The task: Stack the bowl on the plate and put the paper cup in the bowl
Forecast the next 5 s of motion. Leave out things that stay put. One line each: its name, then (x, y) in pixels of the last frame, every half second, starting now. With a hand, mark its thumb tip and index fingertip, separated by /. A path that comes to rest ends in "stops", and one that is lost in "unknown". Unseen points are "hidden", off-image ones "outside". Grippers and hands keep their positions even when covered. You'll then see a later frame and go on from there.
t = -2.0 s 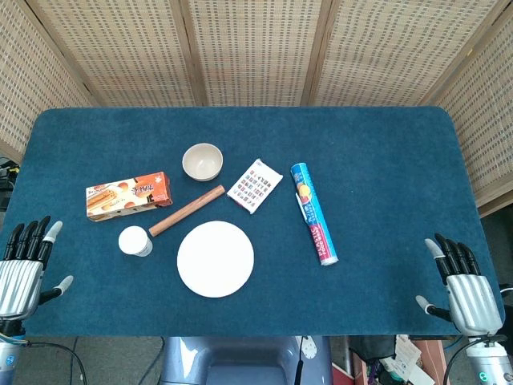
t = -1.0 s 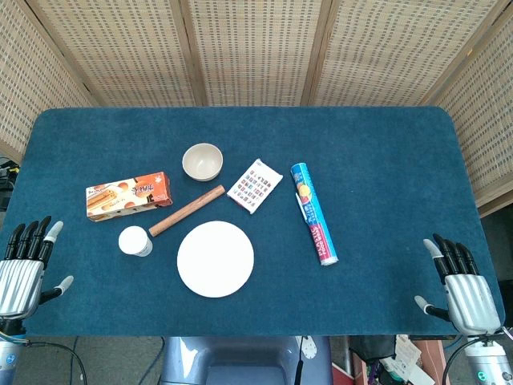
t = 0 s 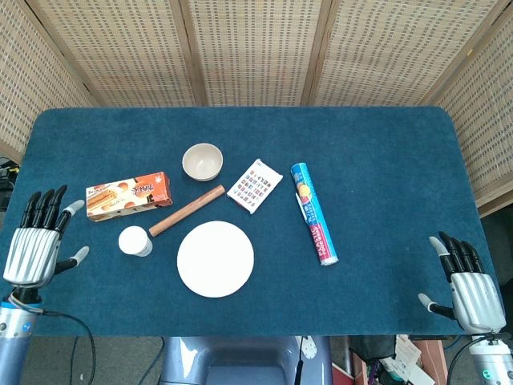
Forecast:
beige bowl: (202, 162) (202, 162) (202, 162) (202, 162) (202, 162) (202, 162) (200, 163) (198, 160) (203, 172) (189, 216) (204, 241)
left robot hand: (87, 249)/(82, 202) (128, 207)/(138, 166) (165, 185)/(171, 156) (173, 178)/(181, 156) (188, 174)/(196, 160) (190, 173)/(198, 164) (190, 173)/(198, 164) (187, 172)/(195, 162) (188, 187)/(197, 176) (172, 233)/(182, 221) (188, 255)/(198, 245)
right robot hand: (420, 295)/(431, 238) (426, 292)/(439, 236) (430, 290)/(447, 233) (437, 287)/(455, 230) (438, 286)/(458, 229) (438, 286)/(459, 229) (437, 287)/(457, 230) (435, 287)/(454, 231) (433, 289)/(451, 231) (432, 290)/(450, 233) (435, 290)/(456, 233)

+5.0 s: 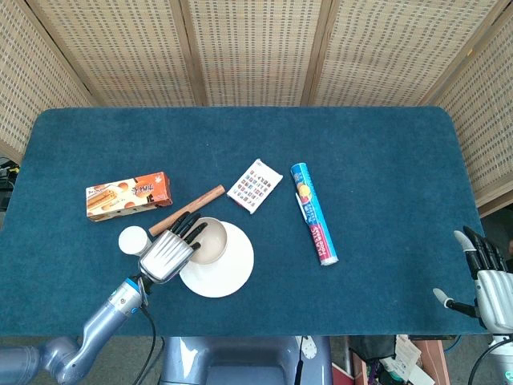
beige bowl: (204, 241) (212, 253) stops
left robot hand: (188, 255)/(198, 245) (198, 265)/(208, 257) (197, 266)/(207, 258) (192, 265)/(205, 253) (182, 263)/(197, 242) (141, 254)/(150, 230) (118, 260)/(124, 239) (121, 258)/(128, 237) (124, 255)/(129, 236) (129, 252)/(135, 235) (128, 249)/(135, 232)

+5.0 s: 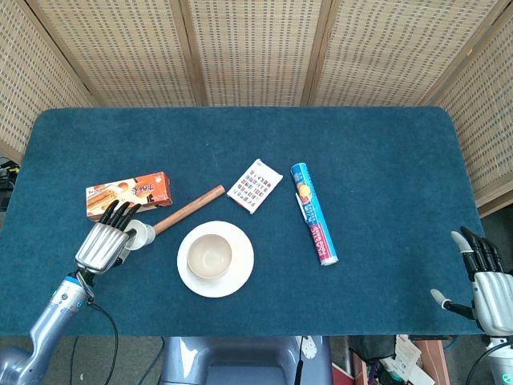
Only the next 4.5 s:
white paper cup: (138, 235) (160, 234) (188, 244) (202, 251) (209, 251) stops
left robot hand: (128, 249)/(135, 232) (149, 249)/(156, 231) (177, 257)/(186, 241) (191, 264)/(202, 249) (199, 263)/(211, 249) (199, 265)/(211, 249) (192, 264)/(204, 246) (176, 261)/(186, 242) (129, 268)/(138, 234) (97, 279)/(96, 231)
right robot hand: (433, 290)/(453, 233) (434, 290)/(455, 233) (438, 289)/(461, 231) (439, 288)/(463, 231) (440, 288)/(464, 230) (440, 288)/(465, 230) (439, 288)/(464, 230) (438, 289)/(461, 231) (432, 290)/(451, 232) (424, 291)/(438, 234)

